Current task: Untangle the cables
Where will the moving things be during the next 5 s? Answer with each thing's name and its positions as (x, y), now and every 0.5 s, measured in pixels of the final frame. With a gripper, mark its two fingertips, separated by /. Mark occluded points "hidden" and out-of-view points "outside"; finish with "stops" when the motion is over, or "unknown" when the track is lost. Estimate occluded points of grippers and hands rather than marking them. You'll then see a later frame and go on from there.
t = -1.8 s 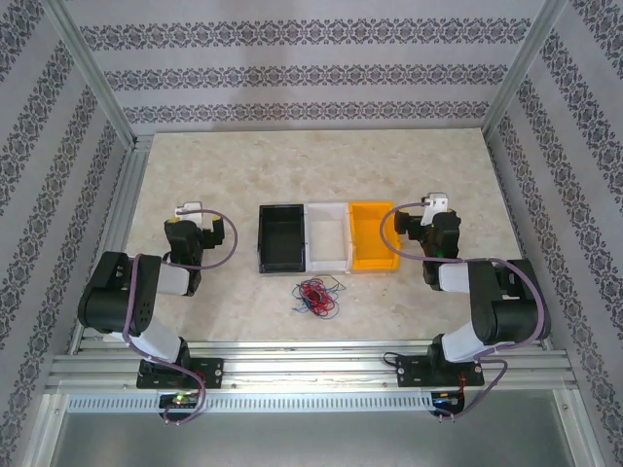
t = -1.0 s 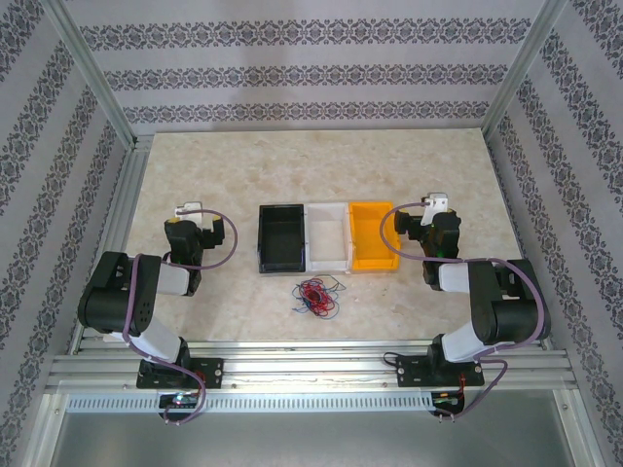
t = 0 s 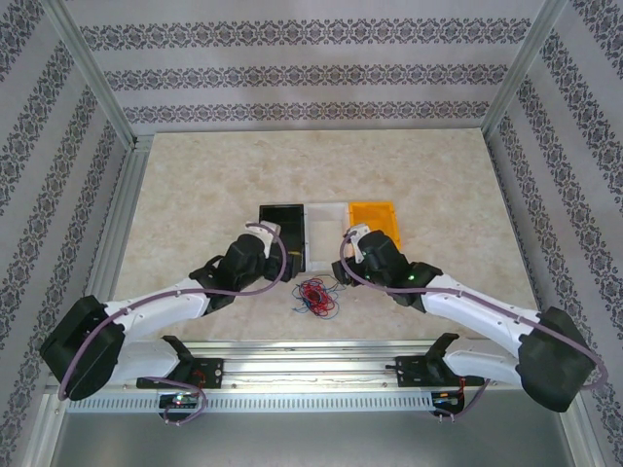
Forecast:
black bin: (282, 238) (282, 238) (282, 238) (282, 238) (284, 211) (285, 200) stops
white bin: (327, 237) (327, 237) (327, 237) (327, 237) (327, 219) (327, 211) stops
yellow bin: (374, 236) (374, 236) (374, 236) (374, 236) (371, 226) stops
red and black cable bundle: (316, 297) (316, 297) (316, 297) (317, 294) (315, 269) (314, 257) (314, 254) (321, 250) (370, 261) (411, 273) (411, 273)
blue cable: (320, 296) (320, 296) (320, 296) (321, 293) (321, 269) (323, 255) (327, 248) (341, 239) (377, 250) (404, 264) (403, 270)
blue cable: (314, 300) (314, 300) (314, 300) (316, 296) (314, 272) (313, 261) (313, 257) (322, 256) (371, 266) (413, 274) (413, 274)
red cable: (317, 298) (317, 298) (317, 298) (318, 296) (316, 270) (315, 258) (315, 254) (322, 249) (369, 260) (410, 274) (410, 274)
robot's left gripper: (265, 245)/(296, 254) (285, 279)/(304, 296) (293, 287)/(308, 300) (303, 287)/(308, 292) (303, 265)/(303, 265) (295, 250)/(295, 250) (294, 249)/(294, 249) (290, 246)/(290, 246) (288, 245)/(288, 245) (308, 242)/(325, 248) (306, 232)/(324, 235)
robot's right gripper: (337, 263)/(354, 256) (330, 288)/(341, 282) (322, 291)/(331, 285) (324, 294)/(327, 292) (323, 267)/(324, 266) (314, 253)/(322, 251) (323, 241)/(324, 241) (376, 192)/(376, 192) (429, 183)/(429, 184) (391, 199)/(392, 199) (393, 248)/(394, 248)

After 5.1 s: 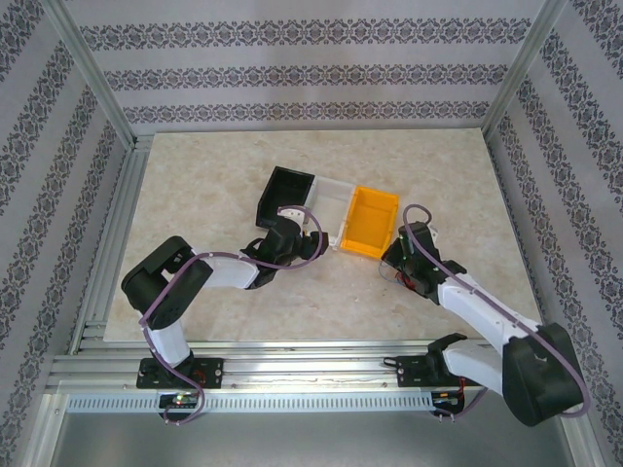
black bin: (285, 200) (270, 191) (262, 188) stops
white bin: (327, 211) (312, 198) (304, 192) stops
yellow bin: (370, 222) (355, 202) (347, 193) stops
red and black cable bundle: (411, 273) (411, 273) (408, 272) (401, 271) (366, 263) (324, 253) (290, 245) (290, 246) (291, 247) (293, 246) (292, 242)
blue cable: (403, 271) (406, 264) (405, 256) (397, 261) (376, 257) (351, 249) (331, 243) (327, 243) (321, 242) stops
blue cable: (413, 274) (414, 275) (411, 275) (408, 277) (370, 268) (322, 257) (283, 248) (283, 249) (284, 249) (281, 250) (274, 251)
red cable: (410, 274) (410, 274) (406, 273) (400, 272) (367, 265) (326, 255) (294, 247) (295, 249) (296, 250) (298, 248) (298, 242)
robot's left gripper: (306, 232)/(324, 234) (300, 237)/(318, 238) (301, 238)/(320, 240) (311, 242)/(328, 246) (284, 237)/(304, 242) (264, 241)/(286, 244) (270, 232)/(291, 232) (281, 236)/(288, 236) (285, 238)/(286, 238) (285, 238)/(285, 238) (257, 242)/(257, 242)
robot's right gripper: (394, 250)/(395, 251) (380, 228)/(381, 228) (370, 197)/(371, 197) (354, 209)/(354, 209) (290, 186)/(290, 186) (354, 233)/(355, 233) (372, 252)/(389, 258) (332, 246)/(350, 247) (305, 246)/(320, 245) (313, 235)/(314, 235) (357, 234)/(358, 234)

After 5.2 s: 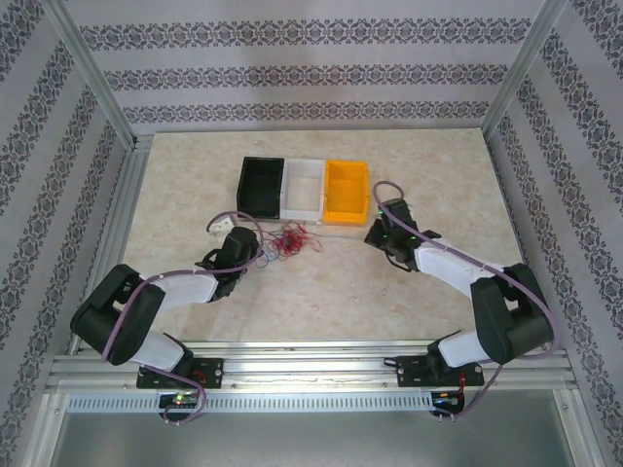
red and black cable bundle: (292, 240) (268, 245) (239, 255) (305, 252) stops
blue cable: (318, 239) (324, 245) (422, 234) (369, 181) (358, 164) (344, 181) (345, 190) (346, 193) stops
blue cable: (272, 252) (251, 253) (229, 261) (279, 256) stops
red cable: (298, 240) (273, 246) (244, 255) (309, 252) (311, 253) stops
robot's left gripper: (247, 238)/(247, 238) (225, 245)/(225, 245) (209, 255)/(209, 255) (282, 243)/(282, 243) (288, 240)/(288, 240) (289, 240)/(289, 240) (290, 241)/(290, 241) (290, 241)/(290, 241) (290, 242)/(290, 242) (292, 245)/(295, 245) (271, 236)/(287, 235)
robot's right gripper: (376, 233)/(377, 234) (401, 243)/(401, 243) (441, 232)/(441, 232) (390, 166)/(391, 167) (373, 133)/(374, 134) (353, 167)/(353, 167) (361, 185)/(362, 185) (358, 190)/(359, 190) (347, 182)/(365, 187) (323, 216)/(343, 215) (305, 261)/(325, 255)

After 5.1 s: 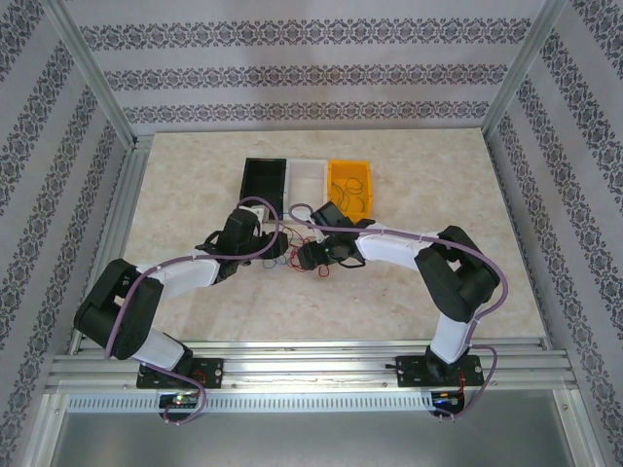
red and black cable bundle: (308, 253) (308, 253) (308, 253) (311, 252) (329, 247) (347, 241) (354, 241) (358, 241) (362, 241) stops
blue cable: (282, 257) (283, 256) (284, 255) (285, 254) (291, 247) (297, 241) (286, 222) (271, 200) (256, 178) (262, 186) (254, 198)
red cable: (312, 256) (312, 256) (312, 256) (316, 255) (333, 249) (351, 243) (358, 242) (362, 243) (367, 243) stops
robot's left gripper: (268, 240)/(284, 239) (263, 255)/(279, 256) (268, 255)/(279, 255) (272, 254)/(285, 255) (281, 254)/(281, 254) (245, 252)/(245, 252) (203, 230)/(203, 230) (177, 208)/(177, 208) (229, 144)/(229, 144) (289, 123)/(289, 123) (234, 196)/(234, 196)
robot's right gripper: (305, 260)/(324, 254) (306, 258)/(326, 253) (307, 258)/(326, 253) (310, 256)/(329, 252) (322, 250)/(341, 249) (350, 246)/(368, 251) (368, 244)/(386, 253) (373, 244)/(390, 254) (373, 247)/(391, 257) stops

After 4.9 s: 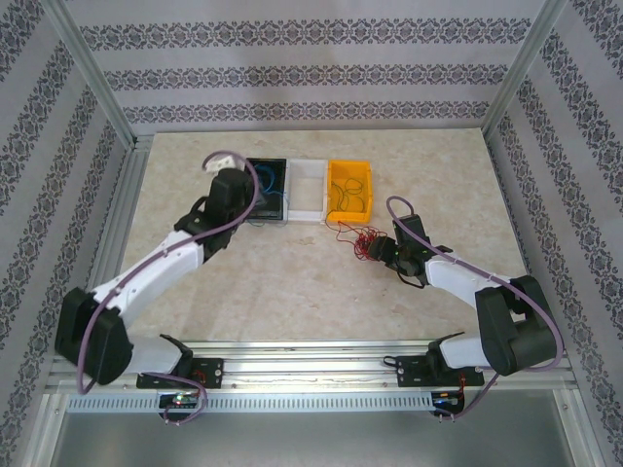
blue cable: (267, 193) (201, 219) (216, 197) (311, 147) (335, 157) (354, 169) (350, 184) (347, 194) stops
robot's left gripper: (252, 180)/(252, 180) (161, 219)/(161, 219) (197, 170)/(197, 170) (284, 108)/(284, 108) (328, 110)/(328, 110) (331, 139)/(331, 139) (310, 166)/(310, 166) (293, 176)/(293, 176) (322, 164)/(322, 164) (335, 172)/(335, 172) (333, 173)/(353, 175)

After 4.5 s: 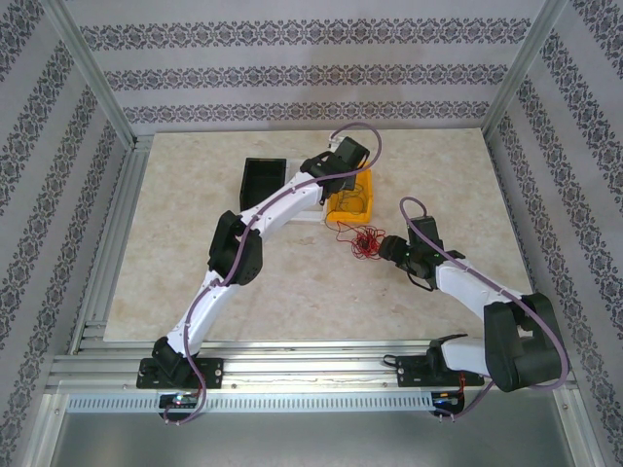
red and black cable bundle: (364, 241) (364, 241) (364, 241) (364, 238) (366, 238) (370, 237) (363, 241) (346, 252) (339, 253) (319, 248) (300, 245)
red cable: (368, 243) (368, 243) (368, 243) (368, 239) (370, 239) (375, 237) (368, 241) (352, 251) (354, 252) (371, 249) (379, 241)
robot's left gripper: (335, 172)/(335, 172) (333, 174)/(353, 176) (311, 185)/(333, 187) (298, 236)/(317, 240) (332, 237)/(349, 242) (354, 236)/(367, 241) (354, 245)/(354, 245) (333, 254)/(333, 254) (326, 257)/(326, 257) (282, 250)/(282, 250) (252, 251)/(253, 251)
robot's right gripper: (385, 248)/(404, 258) (386, 247)/(404, 257) (373, 244)/(392, 251) (375, 240)/(376, 241) (368, 249)/(369, 249) (370, 251)/(373, 252) (379, 236)/(391, 241) (355, 241)/(367, 245) (351, 239)/(353, 239) (393, 238)/(394, 238) (434, 241)/(435, 241)

